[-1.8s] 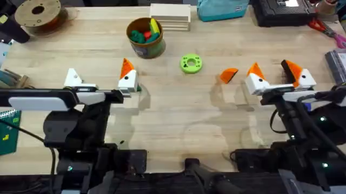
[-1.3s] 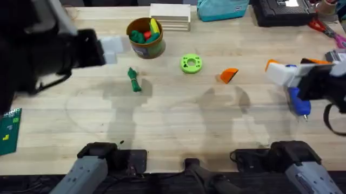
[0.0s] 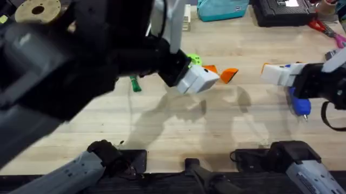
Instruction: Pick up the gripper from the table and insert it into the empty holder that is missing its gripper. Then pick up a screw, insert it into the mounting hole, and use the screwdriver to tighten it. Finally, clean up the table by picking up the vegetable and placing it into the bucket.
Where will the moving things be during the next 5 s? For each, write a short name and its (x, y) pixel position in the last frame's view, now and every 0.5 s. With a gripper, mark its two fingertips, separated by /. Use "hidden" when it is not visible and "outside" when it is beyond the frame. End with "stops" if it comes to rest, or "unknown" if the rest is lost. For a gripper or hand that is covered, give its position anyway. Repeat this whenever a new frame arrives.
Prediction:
orange gripper finger: (229, 75) (229, 75) (229, 75) (229, 75) (229, 75) (229, 75) (229, 75) (229, 76) (228, 76) (224, 76) (200, 73)
left gripper: (187, 50)/(215, 66) (166, 58)/(202, 77) (146, 67)/(188, 89) (137, 70)/(183, 94) stops
right gripper: (263, 65)/(295, 64) (262, 82)/(291, 79) (261, 99)/(288, 95) (261, 101)/(286, 97) (261, 93)/(284, 89) (239, 80)/(258, 74) (228, 81)/(243, 72) (223, 84)/(233, 73) (224, 81)/(229, 75) (221, 78)/(224, 75) (202, 71)/(203, 71)

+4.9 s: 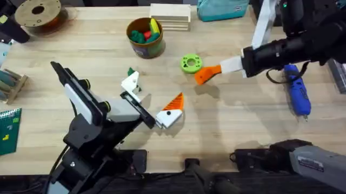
orange gripper finger: (205, 75) (179, 67) (160, 75) (152, 77) (148, 77) (143, 80) (142, 81) stops
left gripper: (138, 72)/(182, 92) (138, 72)/(183, 92) (138, 72)/(182, 92) (138, 72)/(182, 92) (138, 72)/(182, 91) (136, 72)/(181, 91) (135, 72)/(180, 90) (135, 72)/(180, 89) stops
right gripper: (206, 73)/(207, 72) (185, 63)/(188, 66) (167, 68)/(169, 73) (160, 70)/(163, 75) (155, 71)/(158, 76) (147, 74)/(151, 79) (144, 74)/(148, 80) (141, 74)/(145, 79) (139, 74)/(143, 79) (137, 74)/(141, 79) (136, 75)/(144, 81)

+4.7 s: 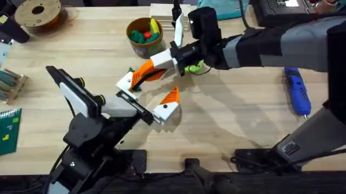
left gripper: (131, 72)/(177, 86) (135, 72)/(180, 88) (148, 72)/(181, 90) (157, 73)/(181, 91) stops
right gripper: (137, 74)/(141, 79) (136, 76)/(146, 83) (144, 61)/(153, 71) (159, 44)/(167, 56) (177, 36)/(189, 45) (178, 63)/(193, 61) (180, 66)/(191, 63) (182, 68)/(189, 65) (183, 67)/(187, 65) (186, 58)/(189, 56) (170, 48)/(173, 47)

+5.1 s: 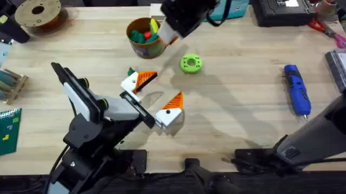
orange gripper finger: (144, 80) (149, 82) (154, 84) (154, 84) (154, 85) (154, 86) (154, 86) (154, 85) (155, 85) (161, 92) (164, 95)
small black screw: hidden hidden (145, 79) (143, 83) (143, 85) hidden hidden (144, 85) (144, 85) (150, 93) (153, 97)
left gripper: (157, 73)/(182, 91) (163, 76)/(186, 97) (168, 79)/(189, 103) (168, 79)/(189, 103) (169, 80)/(190, 104) (169, 80)/(190, 104) (169, 80)/(190, 104) (169, 80)/(190, 104) (169, 80)/(190, 104) (176, 87)/(182, 96) (178, 90)/(180, 92)
right gripper: (166, 46)/(169, 45) (155, 63)/(158, 61) (144, 79)/(147, 78) (142, 84)/(145, 82) (142, 86)/(145, 84) (142, 86)/(145, 84) (139, 87)/(148, 84) (141, 83)/(161, 74) (182, 81)/(181, 70) (217, 102)/(223, 86) (221, 99)/(232, 83)

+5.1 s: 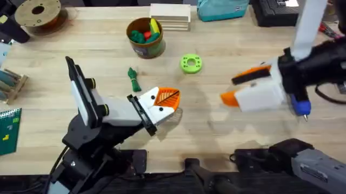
blue electric screwdriver: (297, 91) (297, 91) (297, 91) (297, 91) (299, 91) (299, 85) (315, 48) (260, 33) (197, 26) (162, 37) (147, 43)
right gripper: (220, 96)/(232, 81) (279, 53)/(309, 55) (304, 69)/(332, 69) (283, 83)/(310, 84) (282, 82)/(304, 81) (289, 74)/(305, 74) (312, 32)/(325, 31) (258, 13)/(271, 11) (193, 3)/(205, 0) (148, 18)/(164, 4) (129, 26)/(144, 8)

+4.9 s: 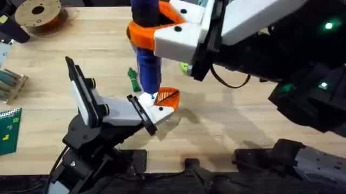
blue electric screwdriver: (148, 43) (146, 43) (146, 43) (147, 44) (147, 45) (147, 46) (142, 29) hidden hidden hidden hidden
right gripper: (129, 26)/(145, 8) (128, 28)/(143, 11) (128, 28)/(143, 11) (129, 29)/(143, 12) (129, 30)/(143, 13) (129, 32)/(143, 15) (125, 15)/(141, 3) (152, 25)/(164, 13) (186, 42)/(194, 29) (221, 59)/(224, 45) (227, 67)/(230, 44)

